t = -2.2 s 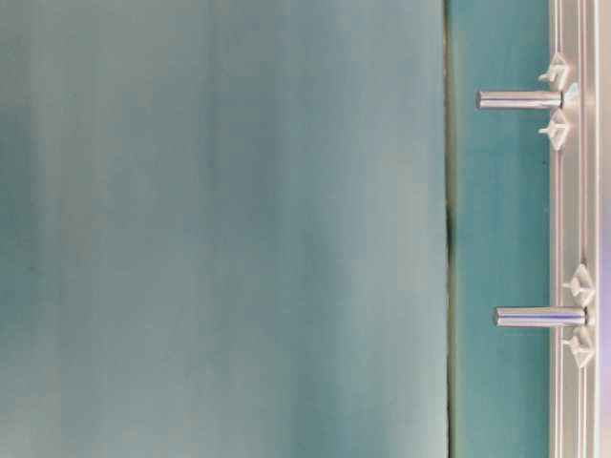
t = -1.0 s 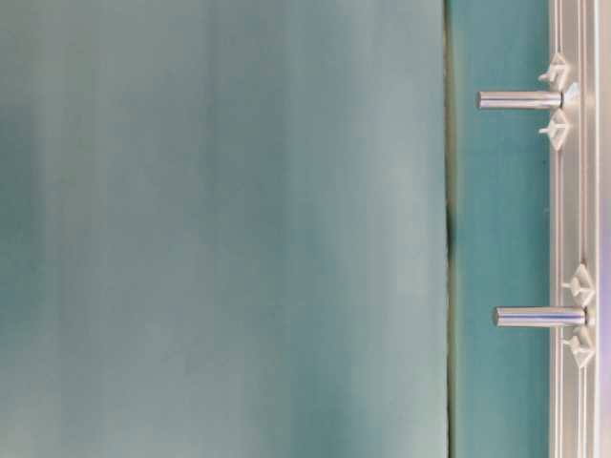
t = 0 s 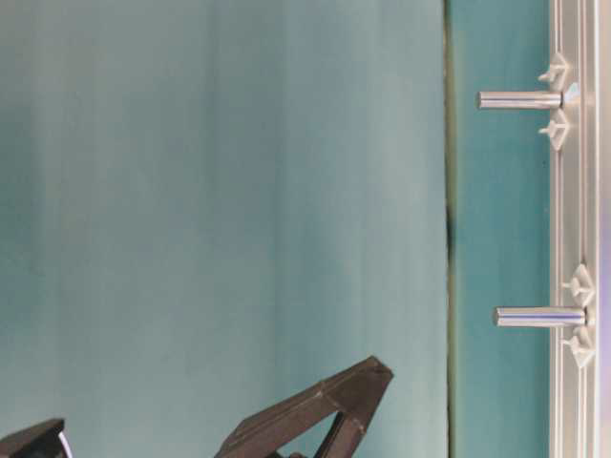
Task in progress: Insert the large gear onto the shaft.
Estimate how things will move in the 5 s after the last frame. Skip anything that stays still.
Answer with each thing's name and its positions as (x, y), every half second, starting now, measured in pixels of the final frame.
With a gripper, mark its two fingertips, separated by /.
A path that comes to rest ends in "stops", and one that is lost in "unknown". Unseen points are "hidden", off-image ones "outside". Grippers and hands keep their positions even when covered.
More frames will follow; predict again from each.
black robot gripper: (390, 372)/(376, 360) (462, 351)/(450, 336) (539, 341)/(528, 325) outside outside outside outside outside outside outside outside

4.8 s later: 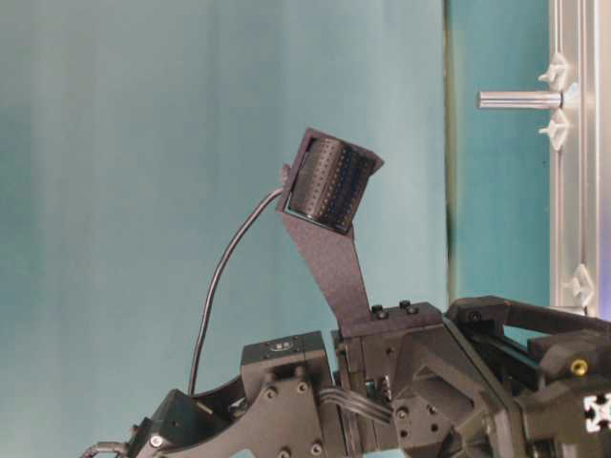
large blue gear: hidden hidden hidden hidden hidden hidden hidden hidden (597, 284) (553, 242) (494, 204)
black robot gripper: outside outside outside outside outside outside outside outside outside (563, 249)/(541, 240) (486, 210)/(469, 203)

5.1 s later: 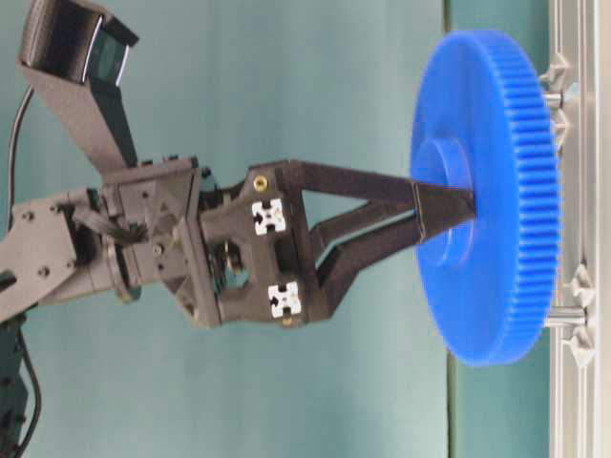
large blue gear: (485, 198) (447, 168) (413, 148) (423, 122) (427, 92) (446, 89) (437, 86) (475, 94) (483, 97) stops
black robot gripper: (474, 204)/(458, 198) (435, 175)/(424, 169) (401, 154)/(393, 149) (414, 126)/(405, 123) (419, 89)/(411, 91) (438, 84)/(431, 87) (430, 81)/(423, 85) (468, 87)/(459, 92) (479, 87)/(469, 94) stops

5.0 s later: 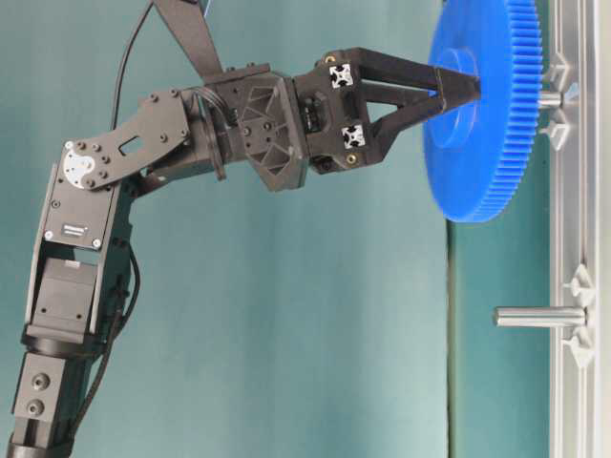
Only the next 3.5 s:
large blue gear: (483, 97) (483, 97) (483, 98) (483, 98) (496, 98) (546, 99) stops
black robot gripper: (479, 89)/(469, 94) (479, 89)/(469, 94) (479, 90)/(469, 95) (479, 91)/(469, 95) (469, 90)/(459, 95) (435, 88)/(427, 92) stops

